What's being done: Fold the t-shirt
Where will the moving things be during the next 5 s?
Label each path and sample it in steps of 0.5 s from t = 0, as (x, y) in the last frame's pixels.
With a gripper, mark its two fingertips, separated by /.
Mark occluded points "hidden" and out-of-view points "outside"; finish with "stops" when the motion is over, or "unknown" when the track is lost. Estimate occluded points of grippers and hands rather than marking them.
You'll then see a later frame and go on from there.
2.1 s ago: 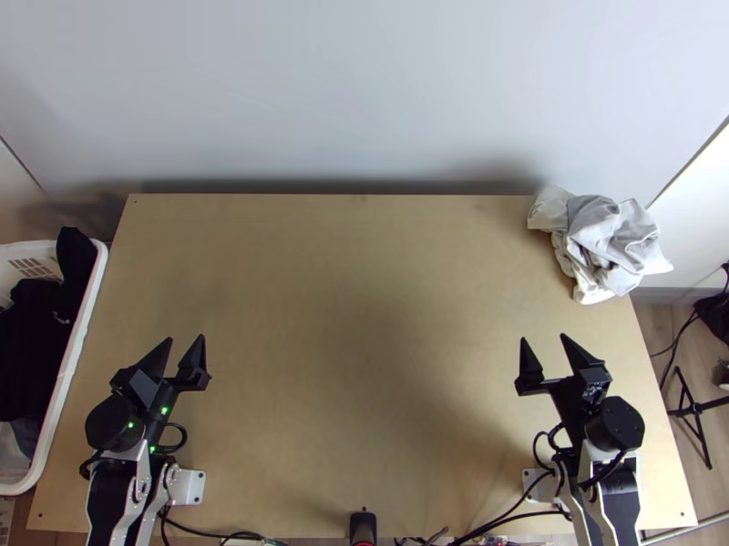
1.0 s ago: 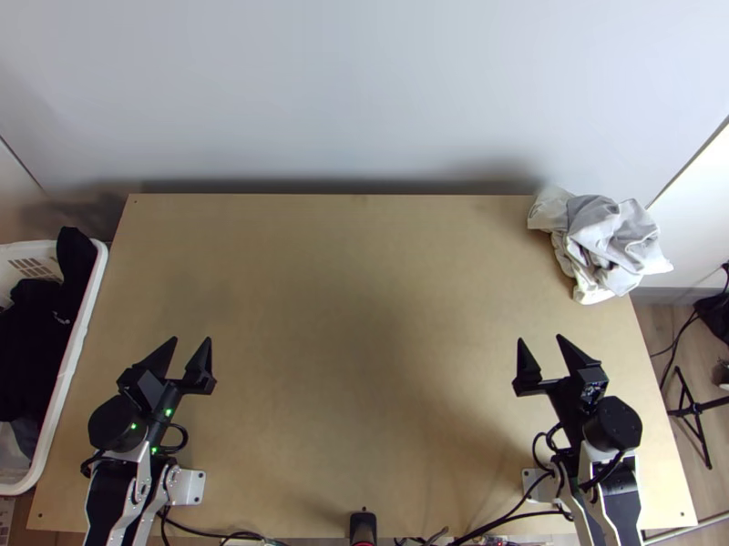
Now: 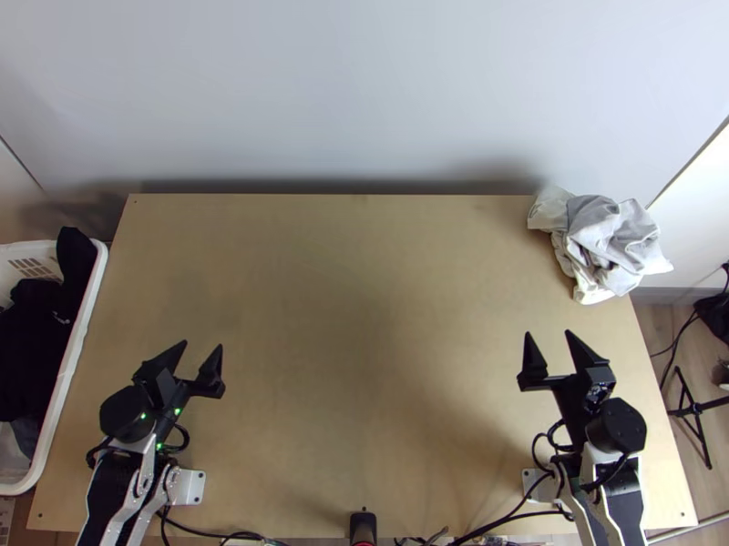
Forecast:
robot's left gripper: (188, 342)/(224, 347) (176, 317)/(215, 319) (159, 285)/(199, 280) (146, 211)/(187, 200) (155, 193)/(194, 182) (109, 212)/(146, 198) (71, 236)/(105, 219) (59, 242)/(91, 224) (61, 247)/(92, 230) (76, 241)/(76, 241) (70, 212)/(70, 211)
robot's right gripper: (524, 332)/(566, 330) (534, 297)/(581, 296) (535, 225)/(586, 224) (512, 151)/(566, 150) (481, 156)/(531, 152) (456, 179)/(504, 173) (433, 195)/(480, 184) (425, 206)/(472, 193) (427, 209)/(473, 196) (431, 209)/(478, 195) (433, 211)/(481, 196)

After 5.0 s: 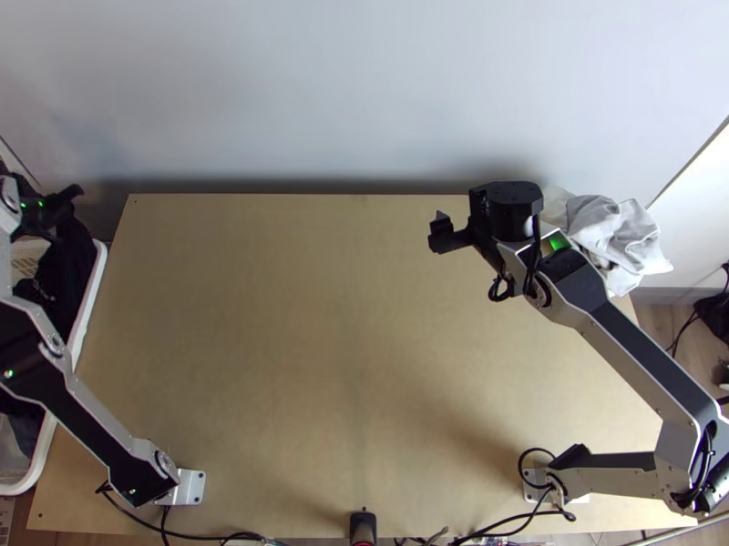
black printed t-shirt: (51, 305) (62, 276) (55, 253) (62, 248) (120, 247) (221, 256) (286, 269) (316, 279) (336, 284) (330, 289) (331, 290)
robot's left gripper: (70, 212)/(70, 211) (55, 167)/(55, 167) outside (16, 122)/(16, 122) (166, 126)/(166, 126) (307, 158)/(307, 158) (410, 204)/(411, 204) (477, 221)/(477, 221) (494, 239)/(494, 239) (469, 229)/(485, 228) (398, 193)/(432, 189)
robot's right gripper: (433, 211)/(481, 196) (437, 213)/(485, 198) (445, 218)/(494, 204) (447, 221)/(496, 208) (467, 245)/(515, 234) (493, 260)/(542, 254) (523, 259)/(573, 260) (562, 260)/(613, 268) (581, 268)/(631, 282) (567, 285)/(614, 297) (526, 310)/(570, 314)

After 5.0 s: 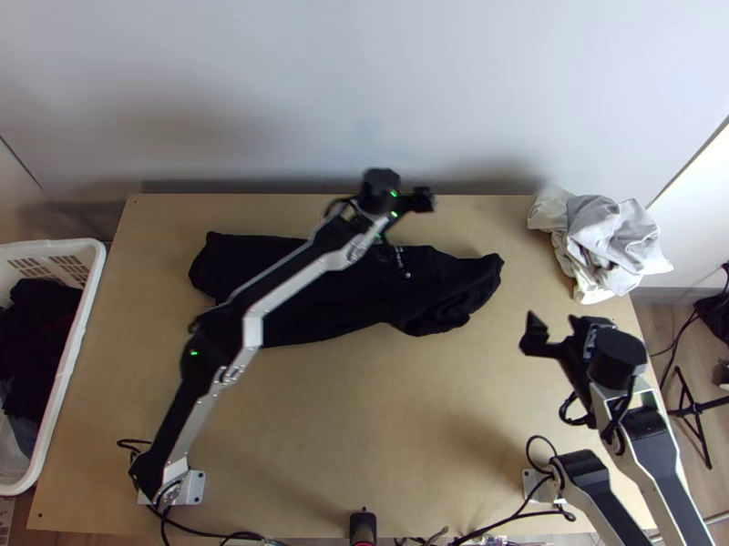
black printed t-shirt: (331, 290) (331, 290) (331, 290) (331, 290) (331, 289) (335, 282) (347, 269) (355, 259) stops
robot's left gripper: (398, 193)/(432, 189) (319, 171)/(356, 162) (258, 156)/(296, 143) (214, 151)/(254, 137) (178, 160)/(217, 144) (175, 186)/(213, 171) (201, 243)/(238, 238) (223, 303)/(258, 313) (250, 328)/(277, 357) stops
robot's right gripper: (526, 310)/(570, 314) (470, 322)/(508, 318) (433, 323)/(470, 316) (423, 325)/(458, 319) (437, 319)/(441, 318) (450, 252)/(450, 251) (461, 180)/(462, 179) (454, 161)/(455, 161) (455, 161)/(456, 161) (458, 160)/(460, 160) (462, 157)/(463, 157)

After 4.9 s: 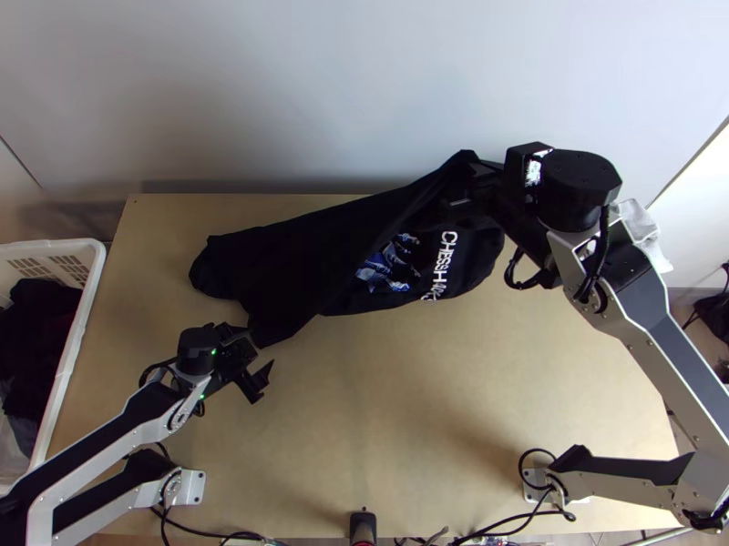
black printed t-shirt: (354, 256) (355, 256) (356, 256) (358, 254) (369, 249) (394, 237) (384, 224) (391, 238) (385, 303) (382, 315) (355, 305)
robot's left gripper: (252, 331)/(274, 363) (262, 326)/(278, 346) (268, 342)/(277, 354) (269, 331)/(270, 332) (234, 251)/(234, 251) (155, 191)/(155, 191) (15, 124)/(15, 124) outside outside (7, 247)/(7, 247) (118, 223)/(118, 223)
robot's right gripper: (461, 157)/(462, 157) (463, 157)/(464, 157) (467, 157)/(468, 157) (469, 161)/(470, 161) (483, 164)/(484, 163) (576, 100)/(578, 100) outside outside outside outside (538, 159)/(540, 158)

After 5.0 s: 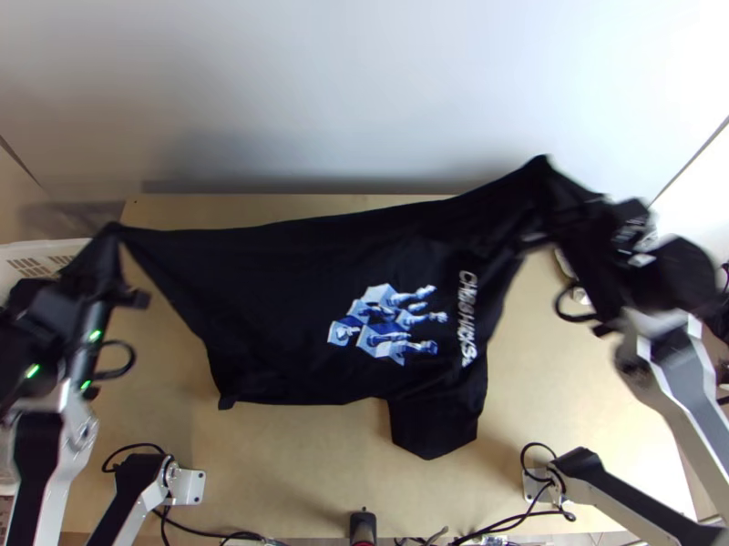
black printed t-shirt: (355, 305) (353, 303) (354, 288) (355, 280) (355, 286) (356, 296) (358, 304) (360, 307) (362, 311) stops
robot's left gripper: (118, 223)/(118, 223) (183, 203)/(183, 203) (199, 180)/(199, 180) (213, 179)/(213, 179) (214, 187)/(214, 187) (213, 215)/(213, 215) (225, 245)/(225, 245) (228, 263)/(228, 263) (226, 278)/(226, 278) (228, 301)/(228, 301) (206, 305)/(238, 309)
robot's right gripper: (538, 159)/(540, 158) (481, 172)/(482, 172) (482, 150)/(483, 149) (479, 134)/(479, 133) (468, 159)/(468, 159) (467, 189)/(468, 189) (470, 210)/(470, 210) (462, 235)/(463, 235) (460, 260)/(461, 260) (458, 283)/(459, 283) (443, 292)/(477, 280)

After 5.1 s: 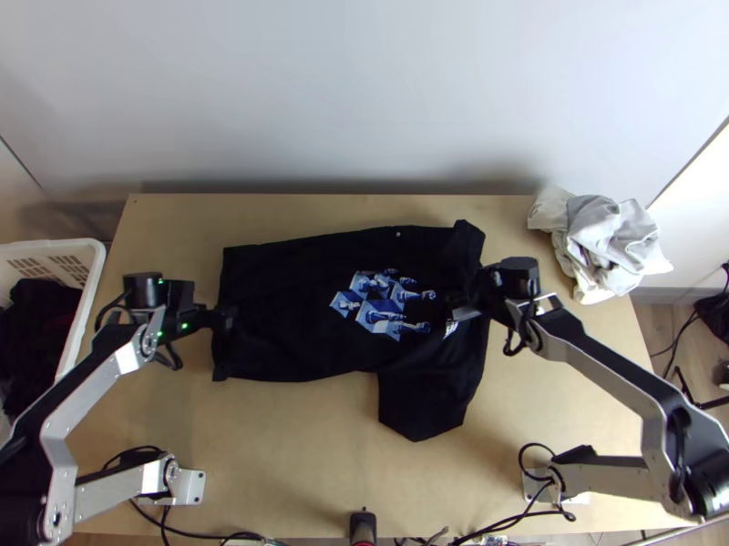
robot's left gripper: (206, 309)/(238, 312) (202, 339)/(234, 346) (204, 349)/(233, 356) (210, 353)/(238, 359) (212, 345)/(239, 349) (223, 339)/(249, 342) (229, 336)/(254, 338) (233, 340)/(261, 343) (233, 355)/(261, 363) (240, 363)/(240, 363) (229, 335)/(229, 335)
robot's right gripper: (445, 292)/(481, 281) (464, 318)/(502, 312) (474, 333)/(511, 332) (469, 356)/(503, 359) (458, 396)/(491, 397) (450, 416)/(481, 414) (431, 411)/(462, 408) (428, 418)/(459, 414) (433, 424)/(459, 419) (441, 405)/(442, 405) (436, 374)/(437, 374)

